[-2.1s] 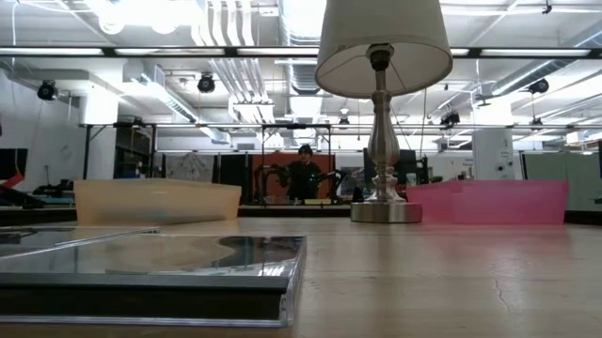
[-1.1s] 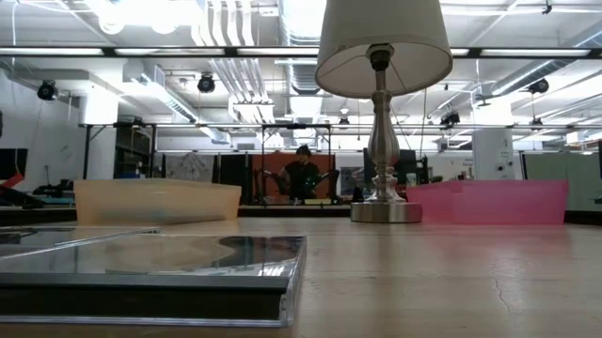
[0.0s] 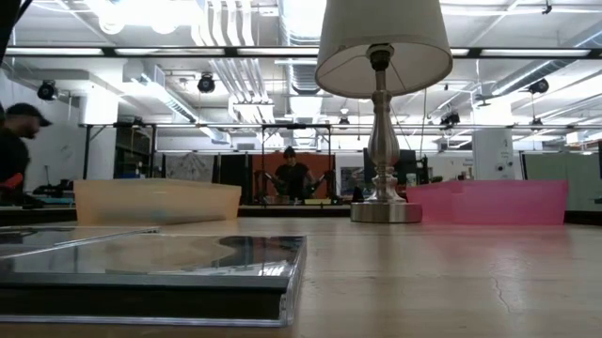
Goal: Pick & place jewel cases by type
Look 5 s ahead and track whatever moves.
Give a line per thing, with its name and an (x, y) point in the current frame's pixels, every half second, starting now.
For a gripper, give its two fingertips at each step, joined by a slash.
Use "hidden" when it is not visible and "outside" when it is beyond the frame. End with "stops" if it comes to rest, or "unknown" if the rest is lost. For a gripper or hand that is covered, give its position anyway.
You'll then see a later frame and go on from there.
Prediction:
translucent blue disc case: hidden hidden hidden hidden hidden hidden hidden hidden hidden (215, 30) (188, 66)
robot's left gripper: outside outside outside outside outside outside outside outside outside (190, 13)/(191, 12) (170, 55)/(171, 54)

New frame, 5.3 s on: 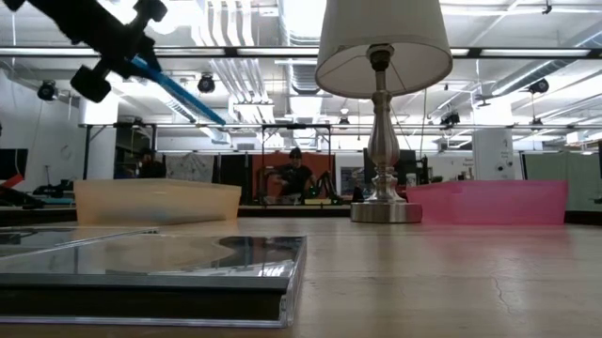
translucent blue disc case: (172, 87) (172, 118) (180, 111) (177, 116) (172, 98) (166, 53) (157, 49) (145, 88) (149, 123) (159, 144) (167, 151)
robot's left gripper: (160, 75)/(161, 74) (155, 103)/(156, 102) (165, 96)/(165, 95) (156, 108)/(157, 107) (158, 90)/(159, 89) (148, 32)/(149, 31) (135, 31)/(135, 30) (130, 78)/(131, 77) (131, 115)/(131, 114) (144, 126)/(145, 125) (149, 129)/(150, 128)

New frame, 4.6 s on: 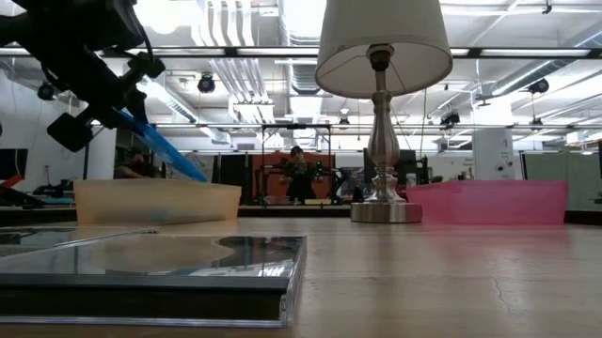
translucent blue disc case: (161, 147) (169, 151) (175, 159) (176, 162) (174, 165) (172, 167) (167, 167) (167, 169) (165, 173) (160, 203) (158, 211)
robot's left gripper: (146, 128)/(147, 127) (152, 131)/(152, 130) (161, 140)/(161, 139) (161, 144)/(163, 142) (161, 149)/(167, 143) (161, 149)/(168, 142) (154, 145)/(161, 139) (152, 147)/(159, 141) (149, 153)/(158, 145) (139, 167)/(161, 151) (165, 113)/(182, 94)

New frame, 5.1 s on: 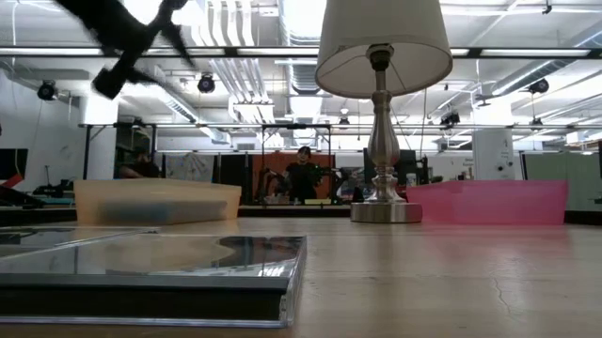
robot's left gripper: (182, 87)/(197, 66) (208, 24)/outside (195, 74)/(199, 71) (193, 132)/(193, 132) (180, 175)/(180, 175) (168, 196)/(168, 196) (163, 198)/(163, 198) (160, 196)/(160, 196) (185, 181)/(185, 181) (220, 128)/(220, 128) outside

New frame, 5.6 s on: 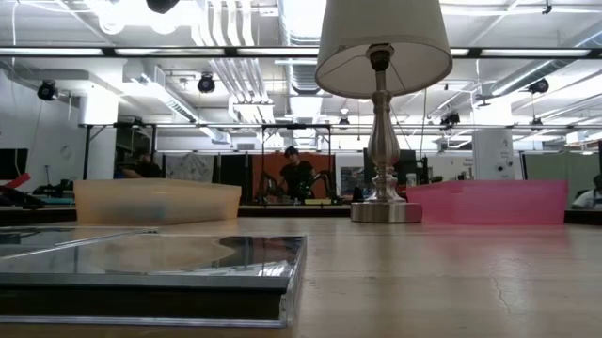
clear CD jewel case with black spine: (137, 276) (137, 276) (137, 276) (137, 276) (137, 276) (137, 276) (137, 276) (137, 276) (137, 276) (137, 276) (184, 279)
robot's left gripper: outside outside outside outside outside outside outside outside outside (45, 275)/(45, 275) (105, 269)/(105, 269)
robot's right gripper: outside outside outside outside outside outside outside outside/(566, 42) outside/(572, 90) (468, 63)/(532, 140) (460, 144)/(527, 207)

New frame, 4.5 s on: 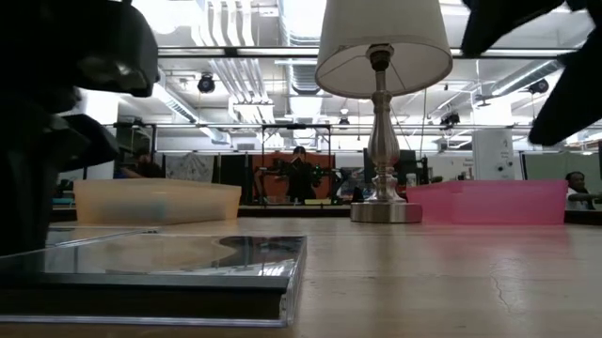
clear CD jewel case with black spine: (137, 276) (184, 279) (230, 281) (291, 281) (337, 281) (352, 281) (400, 277) (430, 278) (434, 281) (420, 281) (406, 281)
robot's left gripper: (45, 275)/(45, 275) (105, 269)/(105, 269) (128, 264)/(128, 264) (158, 263)/(158, 263) (193, 250)/(193, 250) (196, 252)/(196, 252) (224, 242)/(224, 242) (251, 276)/(251, 276) (260, 282)/(260, 282) (231, 303)/(231, 303) (205, 319)/(205, 319)
robot's right gripper: (468, 63)/(532, 140) (460, 144)/(527, 207) (458, 166)/(527, 225) (441, 174)/(504, 224) (473, 220)/(540, 264) (440, 223)/(513, 277) (431, 225)/(503, 276) (430, 227)/(497, 275) (413, 216)/(475, 264) (407, 209)/(467, 260) (400, 192)/(460, 248)

